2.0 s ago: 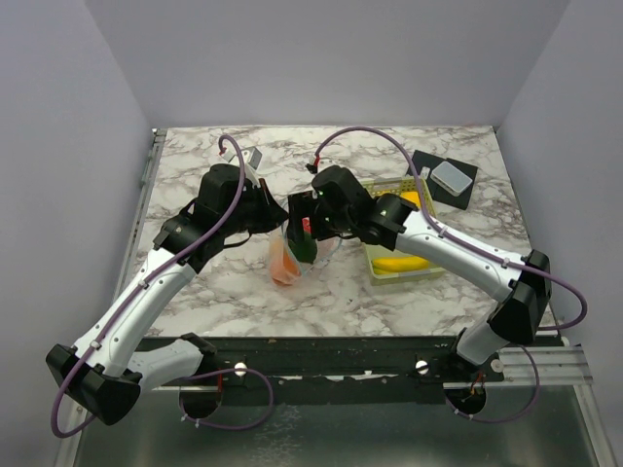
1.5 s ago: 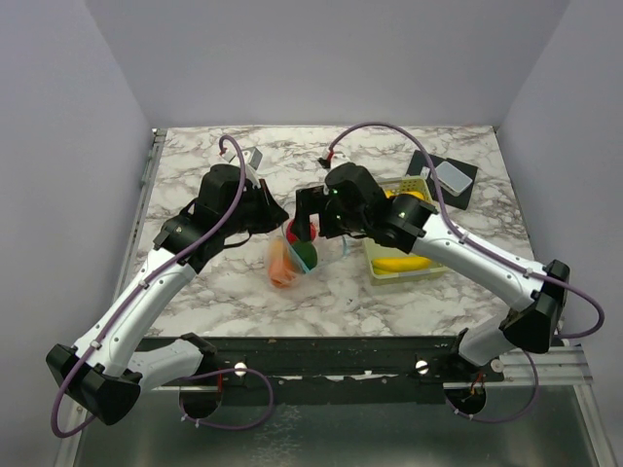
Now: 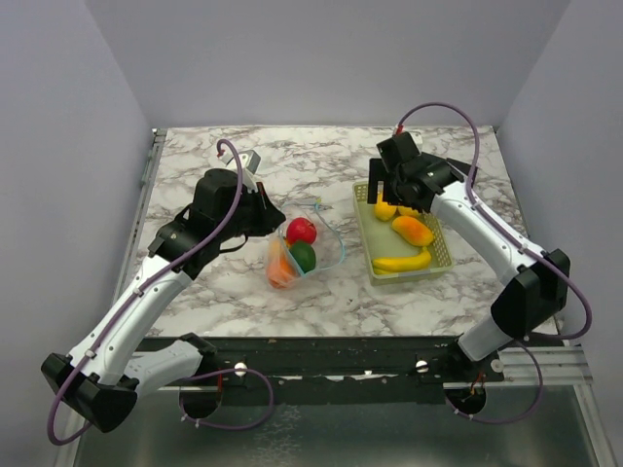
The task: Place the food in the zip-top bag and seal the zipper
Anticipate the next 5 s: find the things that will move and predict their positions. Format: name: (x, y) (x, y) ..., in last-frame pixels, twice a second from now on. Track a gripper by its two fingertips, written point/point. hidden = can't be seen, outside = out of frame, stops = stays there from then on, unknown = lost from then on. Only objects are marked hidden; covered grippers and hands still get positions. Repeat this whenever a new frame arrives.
yellow lemon: (386, 207) (386, 207) (385, 208) (384, 208) (384, 213) (387, 201) (364, 188) (328, 209) (312, 222) (299, 234) (293, 242)
robot's right gripper: (376, 196)/(410, 198) (375, 204)/(406, 208) (372, 202)/(401, 208) (375, 201)/(397, 207) (379, 206)/(396, 211) (384, 195)/(402, 200) (361, 188)/(379, 187) (324, 213)/(340, 204) (303, 231)/(319, 220) (295, 238)/(311, 228) (283, 241)/(309, 230)

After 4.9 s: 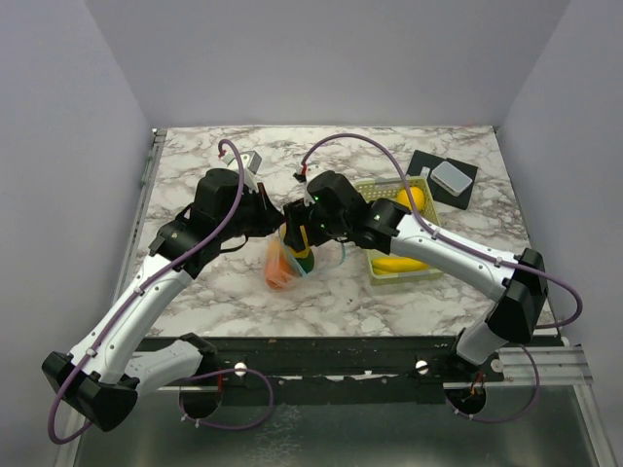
yellow lemon: (296, 240) (281, 249) stops
orange-yellow mango: hidden hidden hidden hidden (413, 231) (414, 231) (414, 231) (412, 232) (408, 230) (405, 223) (384, 205)
robot's right gripper: (286, 241)/(308, 230) (283, 240)/(310, 229) (308, 224)/(338, 214) (352, 223)/(385, 217) (390, 227)/(423, 226) (397, 230)/(428, 227) (393, 226)/(425, 221) (395, 230)/(426, 225) (396, 231)/(420, 227) (398, 226)/(415, 224) (381, 201)/(399, 200)

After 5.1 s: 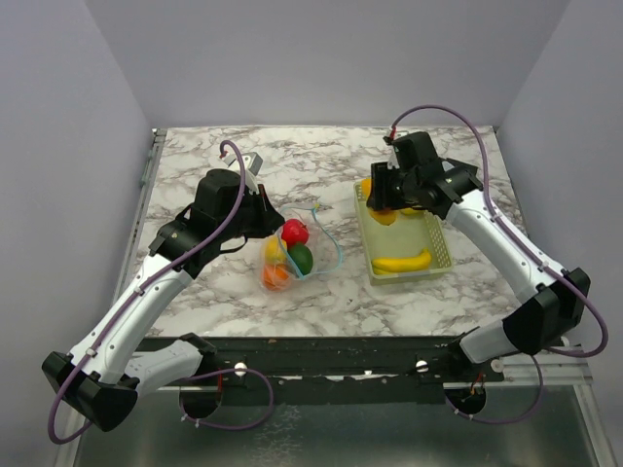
orange-yellow mango: (379, 201) (348, 219) (321, 234) (313, 243) (314, 242) (311, 244) (308, 249) (308, 252) stops
robot's right gripper: (371, 204)/(389, 201) (332, 227)/(348, 219) (317, 240)/(331, 229) (307, 248)/(322, 239) (309, 244)/(326, 237) (299, 240)/(329, 231) (314, 221)/(346, 214) (347, 206)/(382, 201) (381, 199)/(416, 196) (395, 201)/(429, 199) (395, 199)/(427, 197)

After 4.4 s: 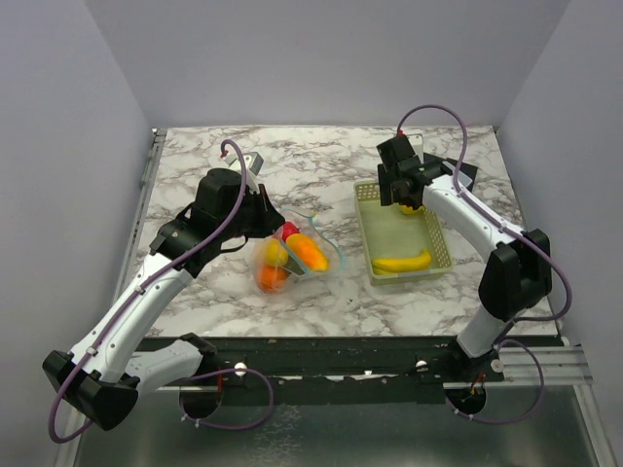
round yellow fruit: (411, 200) (410, 200) (410, 200) (409, 199) (404, 195) (399, 190) (380, 194) (339, 222) (316, 238) (306, 240) (301, 242)
robot's right gripper: (394, 199)/(429, 197) (395, 200)/(427, 197) (395, 196)/(426, 194) (396, 198)/(423, 196) (401, 198)/(424, 197) (399, 183)/(425, 184) (372, 188)/(393, 186) (330, 227)/(347, 216) (306, 242)/(323, 229) (295, 241)/(314, 231) (286, 238)/(308, 231)

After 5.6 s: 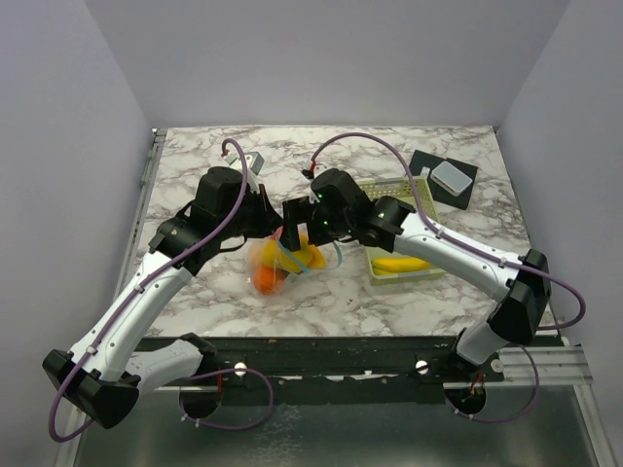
clear zip-top bag: (289, 253) (289, 253) (289, 253) (288, 253) (293, 244) (297, 238) (300, 247) (299, 236) (297, 239) stops
red apple: (283, 235) (283, 235) (283, 235) (283, 235) (292, 228) (300, 221) hidden (309, 218) (303, 219) (305, 221) (308, 223)
green avocado: (291, 261) hidden hidden hidden hidden (312, 241) (315, 247) (312, 237) (309, 240) (310, 246) (311, 250)
orange fruit: (268, 279) (268, 279) (268, 279) (266, 278) (283, 275) (300, 273) (303, 276) (303, 272) (298, 274) (295, 274) (293, 274)
yellow lemon: (272, 254) (272, 254) (272, 254) (271, 254) (278, 249) (285, 246) (286, 251) (286, 246) (283, 246) stops
orange-yellow mango: (307, 252) (307, 253) (307, 253) (306, 255) (306, 240) (305, 226) (300, 232) stops
round yellow fruit: (296, 254) (295, 253) (295, 253) (293, 253) (295, 252) (299, 253) (306, 262) (306, 258) (302, 259) (298, 263) (296, 266)
robot's left gripper: (283, 220)/(283, 220) (283, 220)/(283, 220) (283, 220)/(283, 220) (283, 220)/(283, 220) (280, 220)/(280, 220) (269, 224)/(269, 224) (272, 245)/(272, 245) (275, 216)/(275, 216) (272, 223)/(272, 223) stops
robot's right gripper: (281, 243)/(311, 234) (296, 230)/(324, 224) (320, 250)/(345, 247) (328, 256)/(338, 255) (326, 234)/(326, 234) (327, 221)/(327, 221) (331, 241)/(331, 241) (325, 215)/(325, 215) (323, 220)/(323, 220) (323, 220)/(345, 217) (360, 224)/(392, 225)

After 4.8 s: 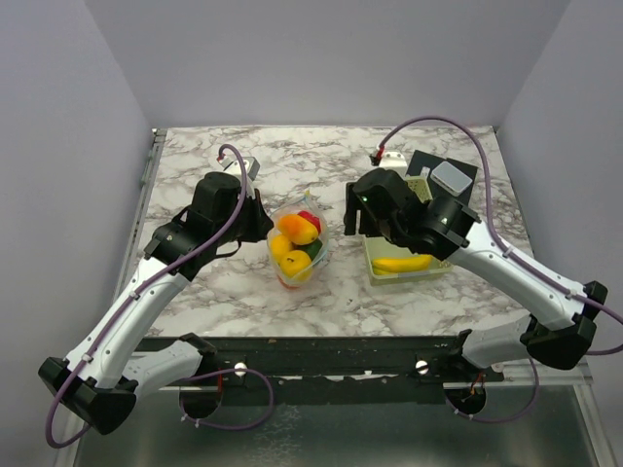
yellow banana bunch: (402, 263) (402, 263) (402, 263) (402, 263) (402, 263) (399, 252) (396, 241) (384, 230) (370, 217) (355, 205) (325, 211)
robot's right gripper: (346, 218)/(376, 217) (378, 235)/(410, 239) (401, 248)/(434, 256) (409, 248)/(439, 261) (405, 251)/(432, 263) (413, 261)/(425, 266) (411, 229)/(420, 233) (415, 199)/(426, 202) (398, 175)/(408, 175) (360, 178)/(369, 174) (320, 188)/(329, 181)

